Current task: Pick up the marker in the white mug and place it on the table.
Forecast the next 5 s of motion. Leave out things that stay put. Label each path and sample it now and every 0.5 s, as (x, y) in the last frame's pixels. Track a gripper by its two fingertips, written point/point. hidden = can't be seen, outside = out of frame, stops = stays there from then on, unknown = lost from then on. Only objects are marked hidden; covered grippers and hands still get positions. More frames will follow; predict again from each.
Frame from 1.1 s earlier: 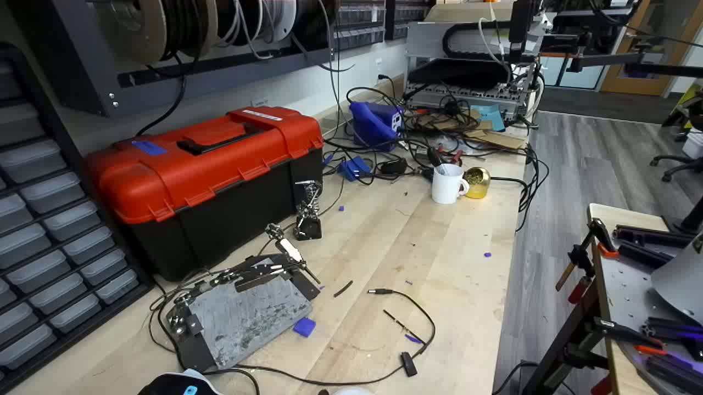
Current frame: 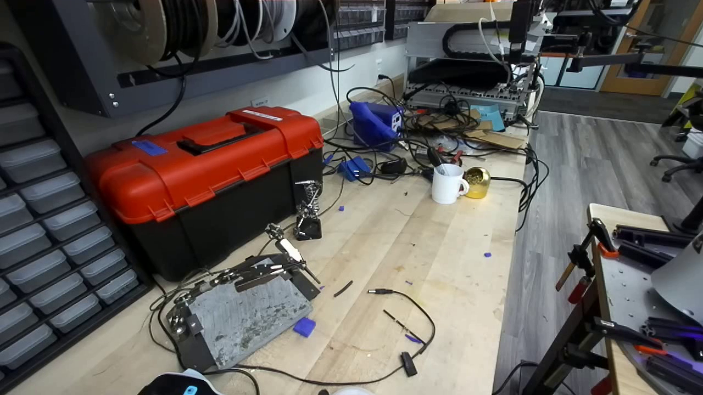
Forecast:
gripper: (518, 53)/(514, 63) (513, 55)/(508, 66) (485, 63)/(481, 73) (457, 92)/(454, 100) (448, 114)/(446, 122) (445, 128)/(443, 137) (446, 131)/(443, 140) (441, 135)/(439, 145) (439, 145)/(437, 156) (439, 153)/(437, 164) (438, 158)/(437, 164)

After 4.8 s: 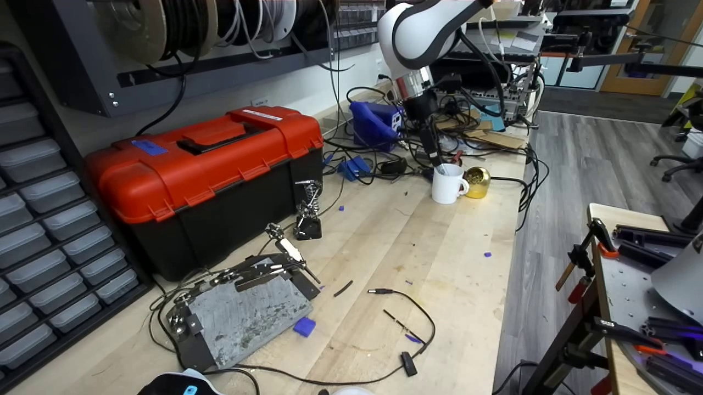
gray marker with black cap: (443, 172) (445, 171) (445, 171) (448, 164) (451, 135) (453, 127) (446, 130) (430, 150) (438, 172) (442, 203) (436, 250)
gripper: (439, 156)/(438, 165) (437, 161)/(437, 163) (437, 161)/(437, 163) (439, 152)/(439, 154) (444, 126)/(444, 128) (444, 107)/(445, 108) (435, 119)/(436, 120) (417, 143)/(419, 144) (422, 163)/(423, 165) (434, 192)/(435, 194) (434, 216)/(437, 222)

